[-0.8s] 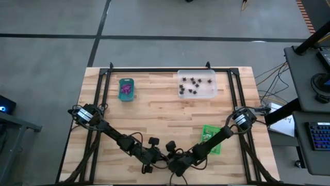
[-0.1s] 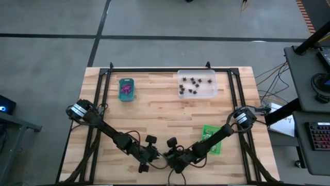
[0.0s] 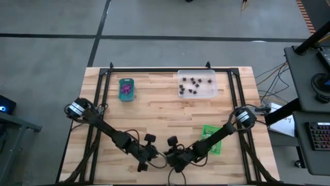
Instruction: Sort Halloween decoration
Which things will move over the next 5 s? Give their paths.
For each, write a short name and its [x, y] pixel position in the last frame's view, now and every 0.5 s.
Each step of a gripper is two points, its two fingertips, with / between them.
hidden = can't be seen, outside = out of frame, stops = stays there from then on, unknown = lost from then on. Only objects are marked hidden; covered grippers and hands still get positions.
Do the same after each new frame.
robot's left gripper: [158, 155]/[158, 157] [152, 149]/[151, 151] [148, 140]/[148, 142] [148, 141]/[148, 142] [147, 140]/[147, 142] [141, 132]/[141, 134] [137, 114]/[137, 115] [130, 112]/[130, 113] [130, 103]/[130, 104] stops
robot's right gripper: [165, 153]/[165, 153] [167, 130]/[167, 130] [181, 85]/[181, 85] [200, 80]/[200, 80] [203, 78]/[206, 77] [194, 79]/[196, 77] [194, 98]/[195, 96] [203, 102]/[204, 100] [206, 106]/[206, 104] stops

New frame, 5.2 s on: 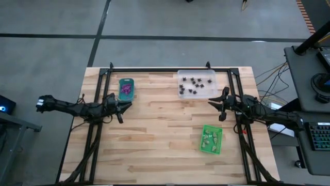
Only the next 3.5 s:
robot's right gripper: [206, 104]/[207, 101] [207, 108]/[207, 105] [209, 98]/[210, 96] stops

